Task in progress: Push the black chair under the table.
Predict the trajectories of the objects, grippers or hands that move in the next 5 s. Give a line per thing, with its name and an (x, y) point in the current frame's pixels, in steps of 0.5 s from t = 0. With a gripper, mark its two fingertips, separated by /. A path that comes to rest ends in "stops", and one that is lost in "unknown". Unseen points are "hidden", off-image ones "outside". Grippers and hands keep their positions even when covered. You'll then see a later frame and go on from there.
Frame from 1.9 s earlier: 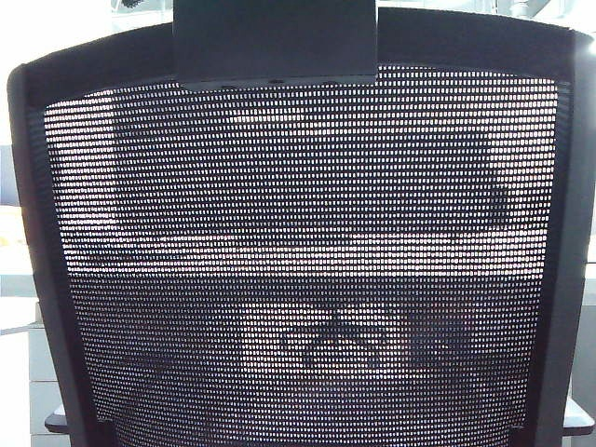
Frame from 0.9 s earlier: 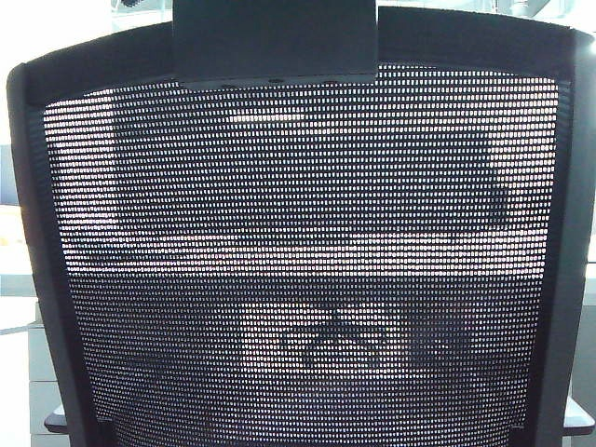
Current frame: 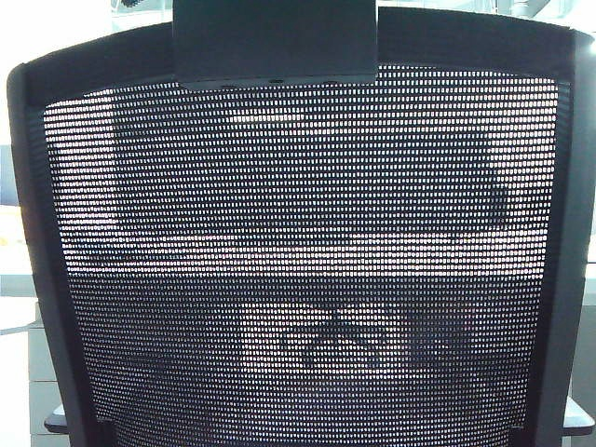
robot's left gripper: outside outside outside (32, 20)/(32, 20) (22, 108)/(22, 108) (33, 87)/(33, 87) (43, 101)/(43, 101) (65, 109)/(65, 109) (84, 129)/(84, 129) (73, 120)/(73, 120) (104, 134)/(104, 134)
robot's right gripper: outside outside outside outside outside (568, 42)/(568, 42) (534, 73)/(534, 73) (551, 86)/(551, 86) (518, 107)/(518, 107) (499, 113)/(499, 113) (474, 124)/(474, 124)

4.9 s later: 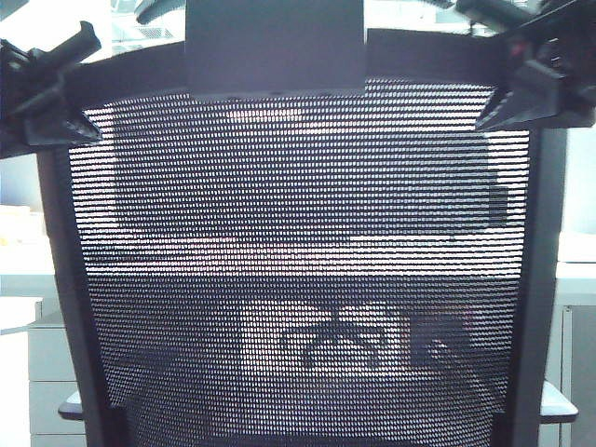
black mesh office chair: (301, 238) (302, 243) (307, 248) (305, 251) (300, 254) (298, 257) stops
robot's left gripper: (96, 130)/(96, 130) (117, 138)/(117, 138) (146, 146)/(146, 146) (167, 156)/(167, 156) (174, 165)/(174, 165) (165, 166)/(165, 166) (170, 161)/(170, 161) (179, 154)/(179, 154) (136, 72)/(136, 72) outside outside
robot's right gripper: (483, 119)/(483, 119) (459, 133)/(459, 133) (459, 136)/(459, 136) (438, 148)/(438, 148) (422, 153)/(422, 153) (404, 160)/(404, 160) (407, 160)/(407, 160) (410, 149)/(410, 149) (427, 59)/(427, 59) outside outside

